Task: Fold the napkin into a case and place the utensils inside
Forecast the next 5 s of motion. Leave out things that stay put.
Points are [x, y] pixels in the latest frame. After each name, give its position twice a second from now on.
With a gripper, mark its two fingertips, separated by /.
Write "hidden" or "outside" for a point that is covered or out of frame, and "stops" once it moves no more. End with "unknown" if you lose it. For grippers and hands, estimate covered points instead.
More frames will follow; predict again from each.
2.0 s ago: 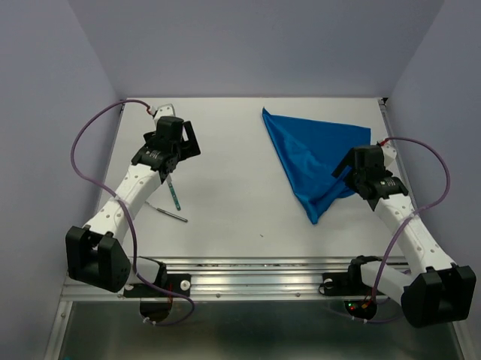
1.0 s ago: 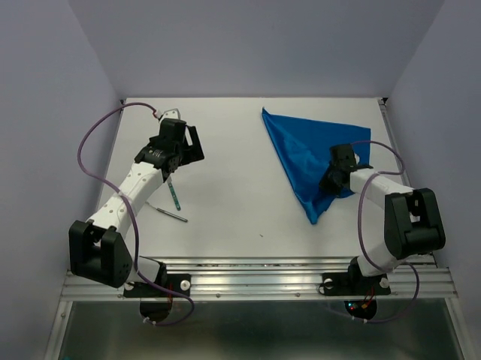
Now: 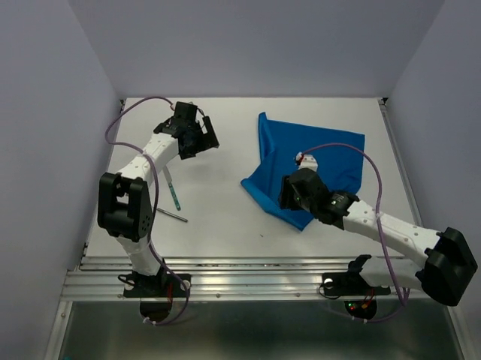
blue cloth napkin: [305, 166] [305, 166] [305, 166] [303, 163] [299, 160] [298, 160] [298, 160] [279, 148] [276, 149] [274, 151] [269, 164]
robot's left gripper: [197, 154]/[217, 146] [233, 170]/[253, 168] [245, 186]/[257, 185] [244, 178]/[244, 178] [243, 166]/[243, 166] [243, 167]/[243, 167] [243, 167]/[243, 167] [212, 140]/[212, 140] [214, 73]/[214, 73] [207, 108]/[207, 108] [203, 200]/[217, 192]
robot's right gripper: [280, 197]/[292, 196] [312, 188]/[325, 197] [313, 197]/[327, 207] [319, 203]/[333, 214] [311, 215]/[323, 223] [295, 208]/[308, 214] [301, 204]/[301, 204] [329, 183]/[329, 183] [349, 98]/[349, 98] [356, 125]/[356, 125] [334, 196]/[348, 206]

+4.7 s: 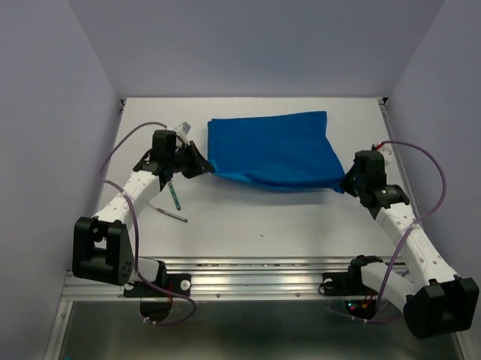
blue cloth napkin: [273, 151] [266, 173] stops
robot's left gripper: [213, 170]/[213, 170] [196, 199]/[207, 193] [189, 205]/[199, 199] [196, 202]/[207, 198] [199, 204]/[203, 203] [200, 203]/[201, 203] [201, 203]/[204, 202] [200, 203]/[205, 201] [202, 202]/[202, 202] [202, 198]/[202, 198] [202, 198]/[202, 198]
robot's right gripper: [344, 181]/[344, 181] [331, 195]/[347, 206] [324, 196]/[339, 207] [322, 197]/[337, 207] [322, 197]/[337, 207] [322, 201]/[338, 211] [322, 205]/[338, 217] [322, 206]/[337, 217] [320, 206]/[336, 217] [322, 215]/[337, 227] [325, 217]/[335, 226]

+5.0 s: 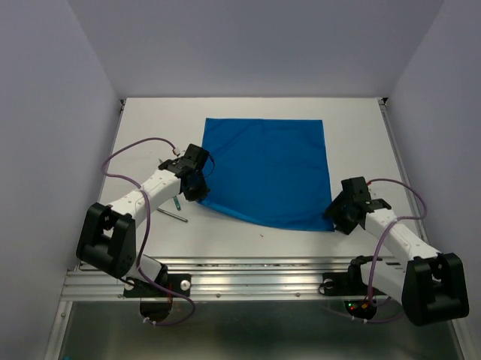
blue cloth napkin: [266, 173] [266, 173] [267, 165] [270, 144] [276, 121] [268, 149] [277, 194] [263, 176] [265, 165] [265, 178] [265, 184]
robot's left gripper: [202, 198]/[202, 198] [203, 196]/[203, 196] [204, 194]/[204, 194] [206, 116]/[206, 116] [158, 71]/[158, 71] [133, 84]/[133, 84] [196, 118]/[196, 118] [206, 121]/[206, 121] [208, 111]/[208, 111] [201, 135]/[201, 135] [201, 170]/[201, 170]
robot's right gripper: [324, 217]/[335, 227] [328, 223]/[338, 232] [332, 220]/[332, 220] [358, 133]/[358, 133] [401, 74]/[401, 74] [417, 95]/[417, 95] [357, 120]/[357, 120] [327, 125]/[327, 125] [328, 112]/[328, 112] [337, 146]/[337, 146] [330, 194]/[330, 194]

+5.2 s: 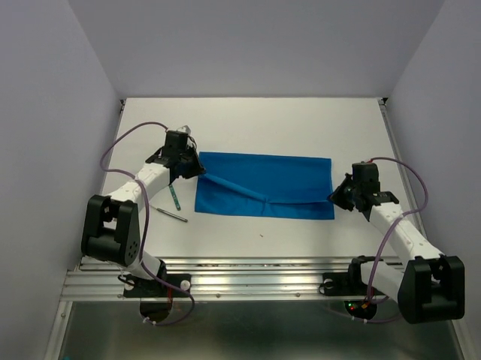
blue cloth napkin: [265, 186] [266, 187] [266, 189] [266, 190] [266, 190] [266, 190] [265, 190] [266, 191] [267, 191] [273, 192] [273, 193]
robot's left gripper: [205, 171]/[205, 171] [206, 172]/[206, 172] [206, 184]/[206, 184] [204, 189]/[204, 189] [196, 196]/[208, 189] [194, 191]/[206, 185] [190, 209]/[199, 205] [197, 208]/[197, 208] [199, 207]/[199, 207] [207, 211]/[207, 211] [201, 200]/[208, 198]
robot's right gripper: [329, 198]/[329, 198] [333, 199]/[333, 199] [335, 202]/[335, 202] [334, 209]/[334, 209] [327, 204]/[341, 215] [331, 204]/[340, 211] [330, 206]/[338, 213] [330, 209]/[338, 215] [333, 213]/[334, 214] [339, 213]/[342, 216] [334, 194]/[349, 204]

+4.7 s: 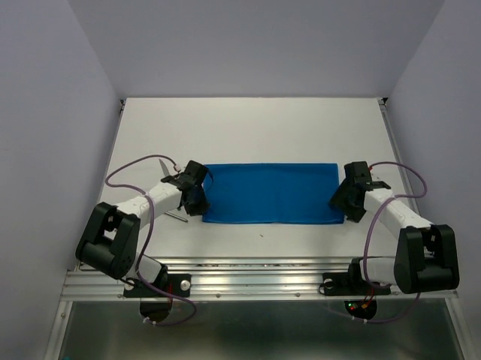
robot's left gripper: [202, 212]/[205, 211] [206, 179]/[215, 177] [214, 171]/[227, 169] [204, 183]/[212, 181] [255, 164]/[261, 162] [254, 169]/[259, 168] [252, 168]/[257, 167] [238, 167]/[243, 166] [208, 165]/[212, 163] [200, 159]/[206, 156] [199, 189]/[210, 186]
robot's right gripper: [334, 207]/[348, 217] [333, 181]/[348, 189] [327, 180]/[343, 187] [321, 176]/[330, 181] [271, 166]/[271, 166] [279, 165]/[279, 165] [318, 166]/[318, 166] [334, 169]/[334, 169] [334, 169]/[334, 169] [330, 165]/[332, 166] [338, 153]/[347, 161]

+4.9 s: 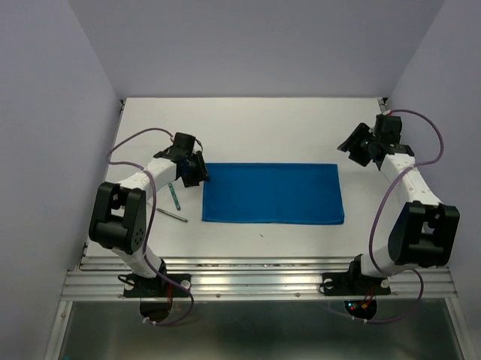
robot's left gripper: [199, 183]/[209, 180] [199, 194]/[206, 192] [204, 193]/[209, 192] [208, 189]/[208, 189] [207, 181]/[207, 181] [218, 169]/[218, 169] [256, 164]/[256, 164] [283, 172]/[283, 172] [294, 176]/[294, 176] [299, 174]/[299, 174] [301, 179]/[301, 179]
robot's right gripper: [339, 148]/[348, 156] [338, 168]/[349, 176] [340, 170]/[351, 178] [341, 177]/[352, 185] [333, 189]/[341, 195] [328, 193]/[329, 194] [316, 193]/[316, 193] [306, 190]/[306, 190] stops

